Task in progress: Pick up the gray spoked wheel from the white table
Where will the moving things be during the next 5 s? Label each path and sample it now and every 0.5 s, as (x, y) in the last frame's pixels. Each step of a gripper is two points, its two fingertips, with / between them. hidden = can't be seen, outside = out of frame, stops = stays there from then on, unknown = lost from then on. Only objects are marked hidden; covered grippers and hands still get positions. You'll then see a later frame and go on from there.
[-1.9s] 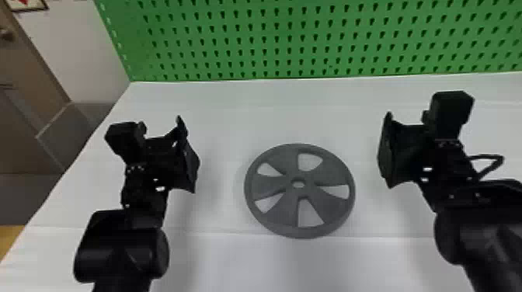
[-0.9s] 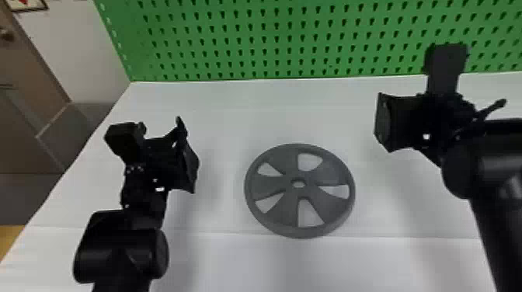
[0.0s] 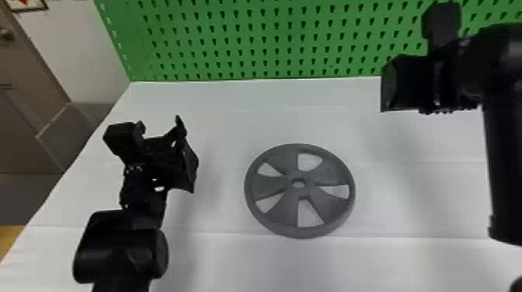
robot's left gripper: (150, 124)/(183, 120) (149, 124)/(182, 119) (149, 122)/(183, 118) (151, 120)/(184, 116) (152, 119)/(185, 115) (155, 119)/(188, 115) (157, 118)/(190, 115) (158, 118)/(191, 115) (162, 118)/(195, 116) stops
robot's right gripper: (389, 99)/(421, 98) (381, 125)/(410, 126) (395, 133)/(425, 133) (388, 150)/(417, 153) (385, 156)/(415, 158) (383, 169)/(412, 170) (384, 179)/(414, 179) (375, 188)/(403, 189) (370, 185)/(398, 184) (353, 179)/(381, 177) (338, 179)/(366, 181)

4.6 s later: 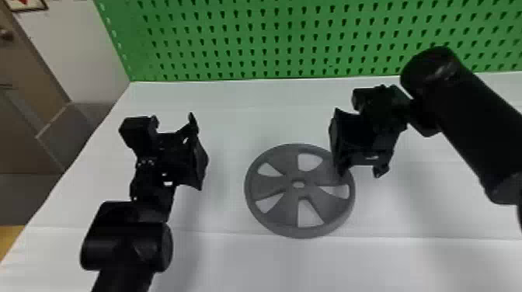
robot's right gripper: (345, 177)/(374, 177) (339, 179)/(367, 182) (339, 183)/(367, 185) (340, 185)/(368, 188) (341, 191)/(369, 195) (340, 193)/(367, 197) (340, 192)/(367, 196) (341, 192)/(368, 195) (341, 193)/(367, 195) (346, 195)/(360, 196) (354, 195)/(358, 195)

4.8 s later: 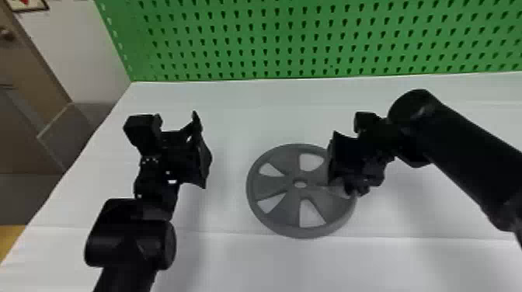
gray spoked wheel: (302, 190) (300, 190) (298, 191) (296, 178) (305, 154) (308, 143) (311, 140) (314, 137) (319, 122) (325, 92) (330, 80)
robot's left gripper: (167, 117)/(199, 115) (166, 117)/(199, 115) (166, 117)/(199, 115) (165, 118)/(198, 116) (164, 120)/(197, 118) (164, 120)/(197, 118) (165, 119)/(197, 117) (165, 119)/(197, 117) (163, 119)/(196, 117) (151, 119)/(184, 116) (149, 115)/(182, 111)
robot's right gripper: (352, 195)/(358, 195) (354, 195)/(357, 196) (351, 195)/(355, 195) (348, 185)/(352, 186) (359, 159)/(363, 159) (362, 152)/(366, 153) (364, 147)/(369, 147) (365, 146)/(369, 147) (383, 122)/(387, 122) (382, 90)/(386, 90) (385, 78)/(389, 78)

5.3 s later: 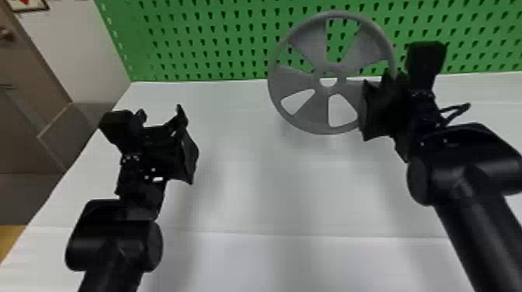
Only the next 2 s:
gray spoked wheel: (332, 73) (335, 84) (337, 90) stops
robot's right gripper: (390, 74)/(395, 74) (396, 88)/(401, 88) stops

